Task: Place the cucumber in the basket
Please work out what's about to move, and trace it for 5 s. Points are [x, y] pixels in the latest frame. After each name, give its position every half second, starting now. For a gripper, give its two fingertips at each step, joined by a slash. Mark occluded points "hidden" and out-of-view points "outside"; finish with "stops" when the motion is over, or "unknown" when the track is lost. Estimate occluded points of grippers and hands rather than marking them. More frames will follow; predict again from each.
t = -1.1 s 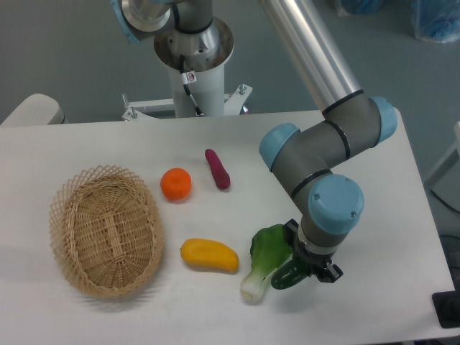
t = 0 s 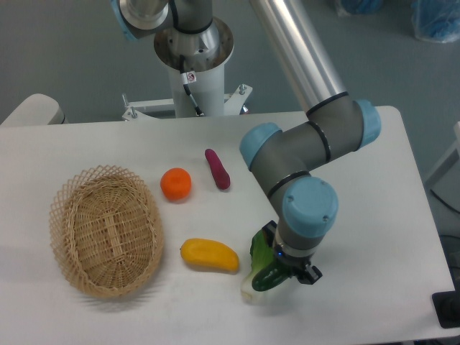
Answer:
dark green cucumber: [289, 267] [249, 251] [185, 224] [143, 217] [125, 223] [120, 234] stops
gripper: [289, 267]/[287, 266] [253, 257]/[252, 255] [191, 227]/[189, 225] [145, 219]/[143, 217] [121, 228]/[118, 227] [136, 237]/[102, 222] [142, 239]/[106, 223] [198, 252]/[162, 233] [278, 249]/[248, 220] [323, 247]/[298, 214] [324, 251]/[300, 218]

